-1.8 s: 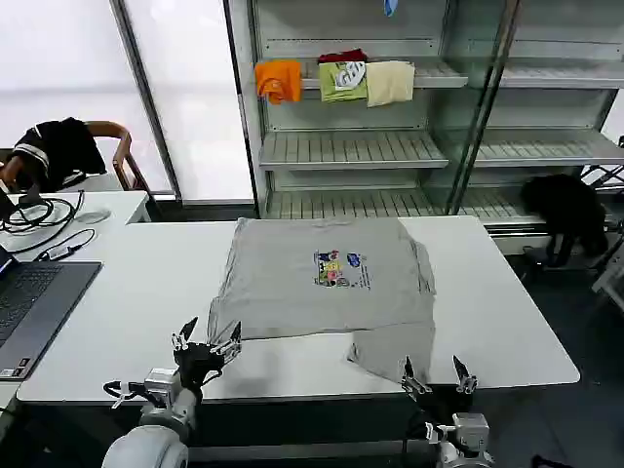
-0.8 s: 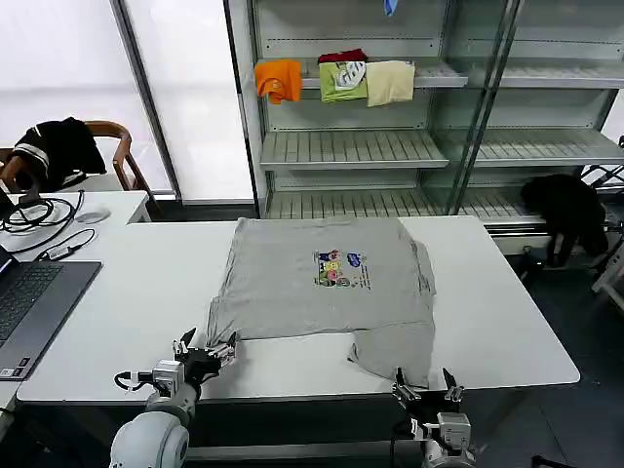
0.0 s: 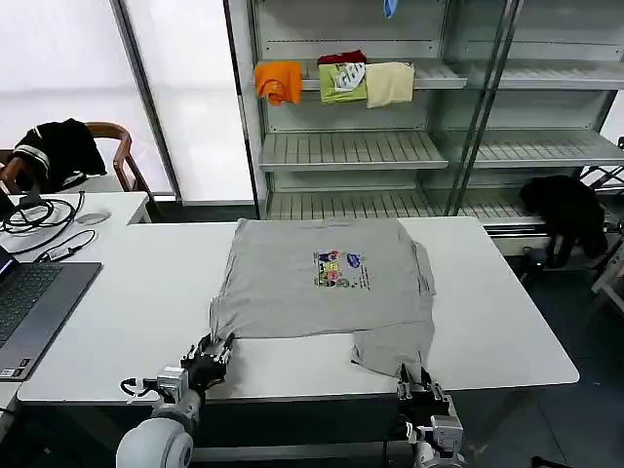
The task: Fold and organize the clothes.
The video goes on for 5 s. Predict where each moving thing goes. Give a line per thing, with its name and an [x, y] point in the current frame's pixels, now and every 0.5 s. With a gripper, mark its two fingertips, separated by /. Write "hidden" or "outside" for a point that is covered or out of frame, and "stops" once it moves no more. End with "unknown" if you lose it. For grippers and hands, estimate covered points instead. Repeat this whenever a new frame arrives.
gray printed polo shirt: [328, 288] [326, 287] [326, 282] [325, 275] [325, 262] stops
robot's left gripper: [221, 339]/[222, 339] [220, 338]/[221, 338] [220, 318]/[220, 318] [224, 286]/[225, 286] [225, 260]/[226, 260] [227, 253]/[228, 253] [213, 258]/[242, 256] [214, 265]/[244, 265] [208, 273]/[240, 274] [203, 278]/[234, 277] [204, 285]/[233, 284]
robot's right gripper: [413, 368]/[413, 368] [413, 364]/[413, 364] [417, 320]/[417, 320] [411, 277]/[411, 277] [402, 236]/[402, 236] [389, 231]/[389, 231] [371, 237]/[400, 239] [386, 243]/[417, 246] [405, 260]/[437, 261] [411, 271]/[443, 271] [410, 280]/[441, 279]

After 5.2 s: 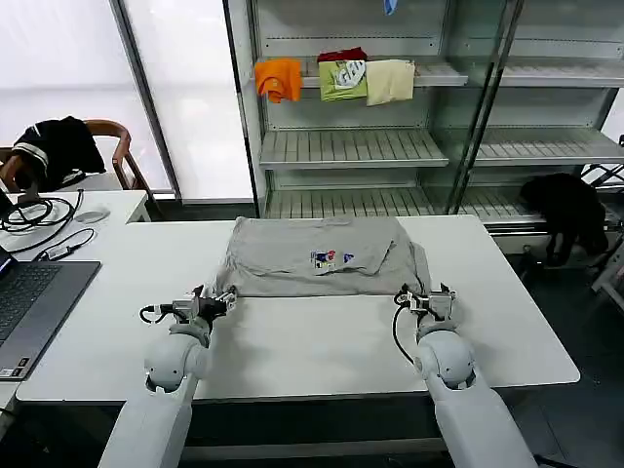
gray printed polo shirt: [325, 257] [325, 258] [325, 262] [327, 280] [329, 306] [325, 322] stops
robot's left gripper: [215, 284]/[223, 284] [223, 290]/[225, 290] [220, 295]/[221, 295] [217, 310]/[218, 310] [206, 344]/[206, 344] [186, 368]/[223, 369] [175, 350]/[215, 351] [177, 281]/[216, 285] [210, 244]/[242, 249] [216, 250]/[245, 253] [213, 259]/[241, 262]
robot's right gripper: [411, 280]/[432, 279] [417, 290]/[417, 290] [420, 296]/[420, 296] [428, 306]/[428, 306] [440, 335]/[440, 335] [421, 355]/[459, 358] [439, 326]/[479, 331] [436, 248]/[473, 251] [403, 203]/[434, 201] [377, 217]/[404, 213] [372, 231]/[398, 227]

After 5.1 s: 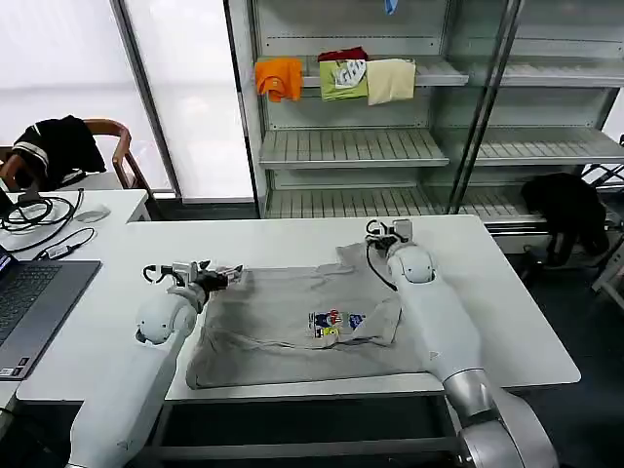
gray printed polo shirt: [323, 323] [323, 323] [323, 323] [322, 322] [321, 321] [320, 317] [318, 316] [317, 328] [318, 332] [319, 337] [320, 340]
robot's left gripper: [213, 260]/[240, 263] [210, 263]/[237, 266] [228, 270]/[229, 270] [232, 274]/[232, 274] [234, 270]/[234, 270] [234, 257]/[234, 257] [224, 262]/[224, 262] [226, 285]/[226, 285] [226, 306]/[226, 306] [212, 316]/[242, 324] [208, 311]/[241, 318]
robot's right gripper: [371, 232]/[397, 229] [371, 238]/[397, 234] [372, 245]/[393, 242] [384, 250]/[384, 250] [388, 247]/[388, 247] [393, 226]/[393, 226] [404, 231]/[404, 231] [419, 264]/[419, 264] [420, 306]/[420, 306] [421, 327]/[421, 327] [410, 321]/[444, 320]

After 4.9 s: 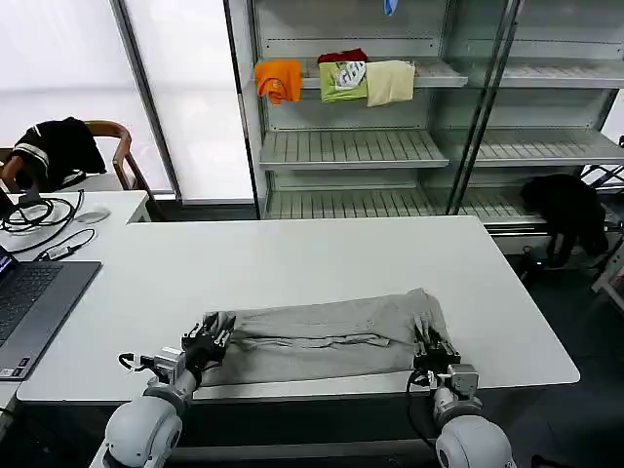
gray printed polo shirt: [320, 340] [320, 340] [320, 340] [320, 340] [321, 340] [292, 340] [229, 337] [150, 332] [172, 333] [193, 331] [204, 331]
robot's left gripper: [210, 312]/[242, 319] [192, 313]/[226, 316] [190, 324]/[223, 322] [199, 329]/[219, 327] [214, 333]/[215, 333] [207, 332]/[207, 332] [119, 314]/[119, 314] [29, 296]/[29, 296] [106, 303]/[106, 303] [189, 301]/[189, 301] [235, 303]/[235, 303]
robot's right gripper: [407, 325]/[441, 324] [418, 300]/[455, 299] [418, 294]/[455, 292] [417, 294]/[454, 294] [419, 292]/[457, 291] [419, 287]/[456, 287] [419, 283]/[456, 283] [423, 285]/[461, 285] [429, 293]/[467, 293] [431, 297]/[469, 299] [431, 302]/[468, 304]

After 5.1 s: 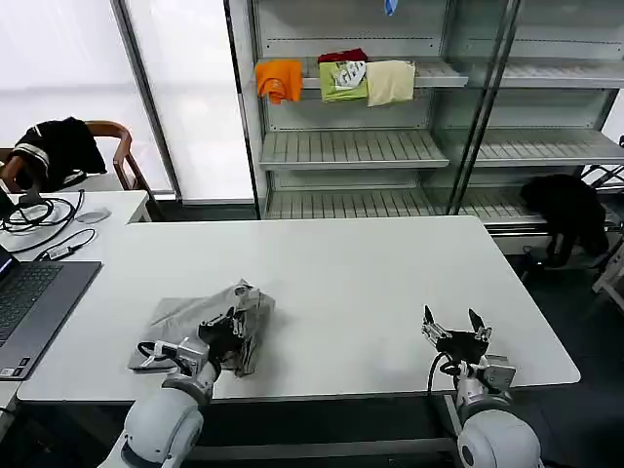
gray printed polo shirt: [206, 331] [209, 332] [209, 332] [209, 332] [209, 332] [209, 332] [209, 332] [208, 332] [201, 330] [157, 321] [107, 309]
robot's left gripper: [241, 304]/[241, 304] [242, 306]/[274, 316] [270, 305]/[302, 310] [207, 287]/[241, 288] [145, 298]/[179, 296] [137, 311]/[171, 308] [145, 320]/[178, 317] [167, 323]/[168, 323] [167, 322]/[167, 322] [125, 306]/[125, 306] [50, 280]/[50, 280]
robot's right gripper: [430, 303]/[467, 305] [427, 306]/[464, 308] [425, 302]/[461, 303] [415, 293]/[451, 293] [414, 292]/[450, 292] [414, 292]/[450, 293] [413, 295]/[449, 295] [414, 294]/[449, 295] stops

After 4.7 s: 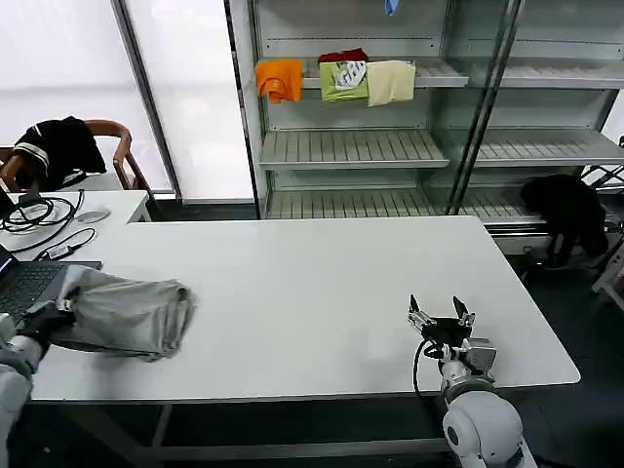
gray printed polo shirt: [121, 313] [98, 307] [160, 305] [228, 312] [271, 316] [274, 317] [274, 317] [274, 317] [278, 315] [307, 309] [323, 307]
robot's left gripper: [89, 293]/[89, 293] [50, 277]/[50, 277] [162, 273]/[162, 273] [281, 295]/[282, 295] [304, 283]/[336, 289] [278, 269]/[311, 273] [207, 268]/[242, 269] [177, 275]/[213, 275] [172, 281]/[208, 281] [171, 282]/[207, 280] [177, 284]/[213, 283]
robot's right gripper: [416, 292]/[451, 292] [420, 294]/[456, 295] [427, 299]/[464, 301] [425, 303]/[462, 305] [415, 304]/[450, 304] [385, 303]/[418, 306] [337, 298]/[367, 302] [314, 307]/[341, 311] [323, 314]/[323, 314] [347, 301]/[347, 301] [361, 295]/[391, 295]

